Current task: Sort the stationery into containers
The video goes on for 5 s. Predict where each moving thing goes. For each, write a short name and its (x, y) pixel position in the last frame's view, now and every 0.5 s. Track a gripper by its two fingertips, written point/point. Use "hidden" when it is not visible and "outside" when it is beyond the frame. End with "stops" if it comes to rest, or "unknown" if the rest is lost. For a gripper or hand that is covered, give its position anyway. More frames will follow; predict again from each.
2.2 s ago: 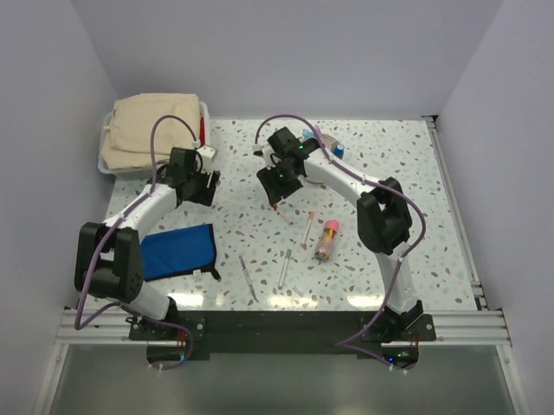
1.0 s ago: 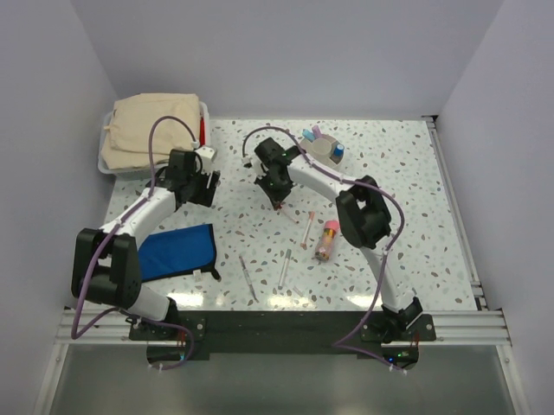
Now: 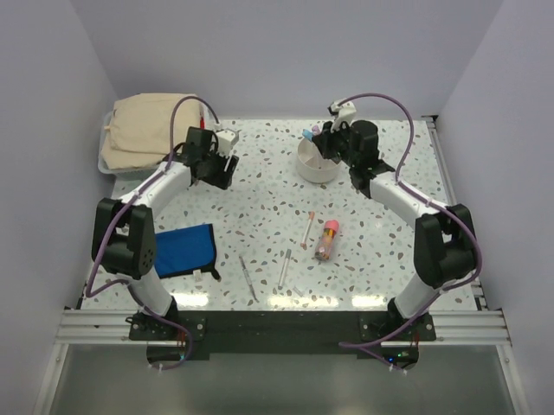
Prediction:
white marker with red cap: (324, 156) (316, 159) (316, 161) (313, 163) (313, 163) (313, 163) hidden hidden (313, 163) stops
white pen with orange cap: (307, 229) (307, 229) (307, 229) (307, 229) (307, 229) (307, 229) (308, 229) (312, 224) (311, 193) (306, 145) (310, 149)
robot's left gripper: (214, 175)/(230, 183) (220, 177)/(236, 187) (217, 177)/(234, 187) (217, 178)/(233, 188) (214, 179)/(231, 189) (209, 188)/(227, 198) (207, 188)/(225, 198) (204, 188)/(222, 197) (204, 180)/(222, 189) (210, 167)/(227, 175) (210, 167)/(228, 176)
robot's right gripper: (314, 137)/(316, 137) (310, 135)/(311, 135) (307, 142)/(313, 138) (312, 144)/(322, 139) (308, 198)/(318, 197) (304, 216)/(316, 218) (306, 223)/(315, 224) (311, 223)/(312, 223) (313, 164)/(314, 164) (304, 138)/(305, 138) (308, 133)/(309, 133)

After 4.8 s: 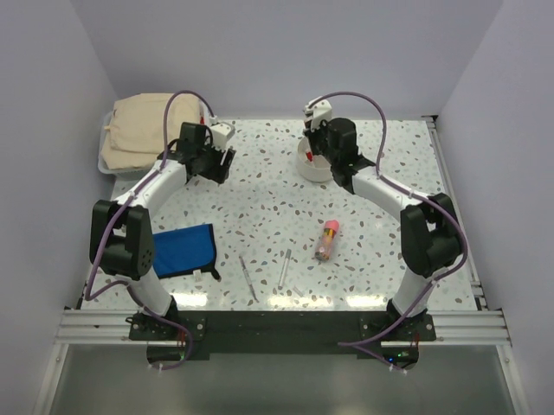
white pen with orange cap: (310, 147) (310, 152) (311, 158) (315, 163) (315, 163) (315, 163) (315, 163) (315, 163) (315, 163) (315, 163) hidden
robot's left gripper: (210, 167)/(227, 175) (211, 167)/(228, 176) (211, 171)/(228, 179) (210, 170)/(228, 179) (195, 178)/(217, 183) (181, 185)/(210, 190) (179, 191)/(209, 195) (178, 192)/(208, 197) (174, 194)/(204, 198) (179, 177)/(208, 183) (194, 172)/(221, 181)
robot's right gripper: (307, 132)/(309, 132) (309, 135)/(310, 134) (307, 149)/(315, 143) (305, 150)/(319, 144) (291, 206)/(311, 205) (287, 246)/(307, 245) (274, 258)/(287, 256) (279, 264)/(290, 263) (282, 266)/(283, 266) (271, 224)/(272, 223) (298, 155)/(299, 155)

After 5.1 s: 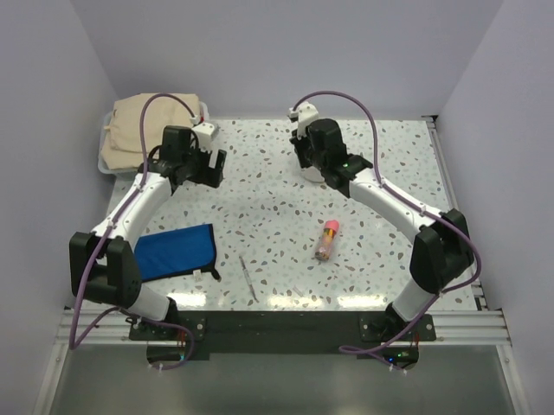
clear tube with pink cap: (326, 240) (326, 240) (326, 240) (326, 240) (326, 240) (326, 240) (326, 240) (327, 241) (325, 188) (324, 138) (318, 129)
robot's left gripper: (196, 169)/(222, 178) (200, 163)/(225, 172) (202, 162)/(227, 170) (202, 161)/(227, 169) (211, 160)/(236, 171) (223, 167)/(248, 182) (220, 167)/(245, 183) (219, 171)/(244, 186) (212, 162)/(238, 176) (215, 159)/(241, 173) (216, 159)/(242, 173)
robot's right gripper: (298, 148)/(299, 147) (312, 142)/(313, 141) (315, 145)/(316, 145) (314, 156)/(324, 150) (313, 183)/(339, 181) (317, 212)/(341, 218) (320, 225)/(340, 230) (321, 233)/(335, 235) (318, 177)/(333, 177) (314, 121)/(329, 116) (309, 117)/(323, 111)

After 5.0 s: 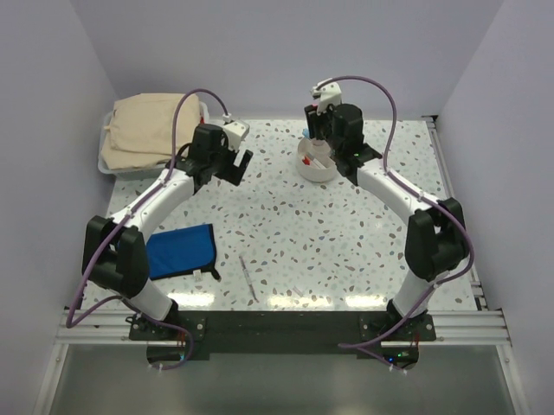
white marker with red cap: (313, 165) (313, 164) (307, 161) stops
clear tube with pink cap: (318, 129) (317, 131) (319, 138) (321, 148) stops
thin grey pen: (248, 278) (248, 278) (248, 278) (248, 278) (248, 278) (248, 278) (248, 278) (248, 278) (247, 277) (265, 261) (285, 244)
robot's left gripper: (216, 159)/(242, 173) (217, 161)/(242, 174) (218, 160)/(243, 173) (219, 160)/(244, 173) (216, 162)/(241, 176) (218, 181)/(230, 207) (235, 234)/(222, 259) (252, 267)/(240, 278) (256, 277)/(249, 284) (263, 270)/(261, 273) (296, 236)/(294, 244)
robot's right gripper: (309, 117)/(323, 111) (307, 121)/(321, 116) (313, 122)/(326, 118) (315, 131)/(328, 127) (321, 116)/(343, 112) (305, 175)/(329, 165) (322, 212)/(344, 201) (330, 206)/(350, 199) (329, 204)/(349, 197) (329, 203)/(348, 195) (335, 225)/(349, 208)

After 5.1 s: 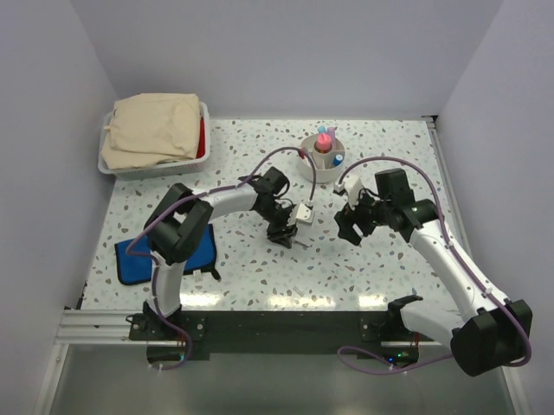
thin grey pen: (289, 239) (287, 239) hidden hidden hidden (290, 227) hidden hidden hidden hidden hidden
robot's left gripper: (295, 235)/(291, 246) (259, 197)/(265, 211) (231, 192)/(246, 203) (229, 190)/(244, 201) (243, 193)/(255, 204) (268, 199)/(273, 206) (271, 208)/(272, 215) (271, 207)/(273, 213) (274, 209)/(275, 213) stops
robot's right gripper: (338, 234)/(351, 215) (311, 242)/(316, 225) (292, 242)/(296, 228) (289, 245)/(293, 234) (297, 242)/(297, 241) (299, 226)/(299, 226) (291, 218)/(291, 217) (285, 212)/(285, 211) (282, 211)/(282, 210) (282, 210)/(282, 209) (284, 213)/(285, 198)

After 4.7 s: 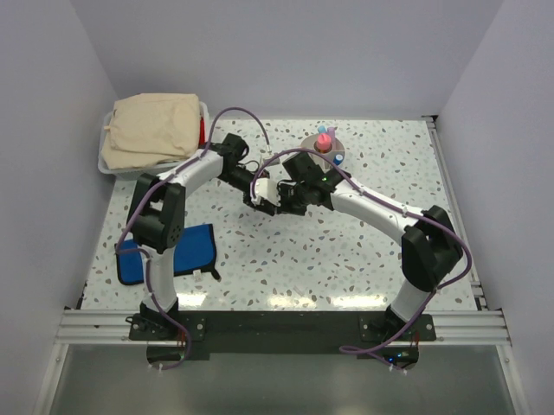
thin grey pen: hidden (279, 214) (257, 207) (233, 191) (230, 190) (227, 188) (223, 185) (222, 184) stops
robot's left gripper: (275, 212)/(275, 213) (271, 214)/(271, 216) (252, 213)/(254, 215) (230, 194)/(231, 195) (228, 195)/(230, 196) (223, 192)/(225, 193) (220, 189)/(222, 190) (219, 187)/(220, 188) stops
robot's right gripper: (282, 210)/(282, 209) (309, 200)/(314, 184) (303, 254)/(309, 247) (303, 285)/(312, 278) (294, 292)/(303, 284) (295, 293)/(302, 286) (291, 292)/(296, 286) (290, 293)/(298, 285) (296, 290)/(302, 285) stops

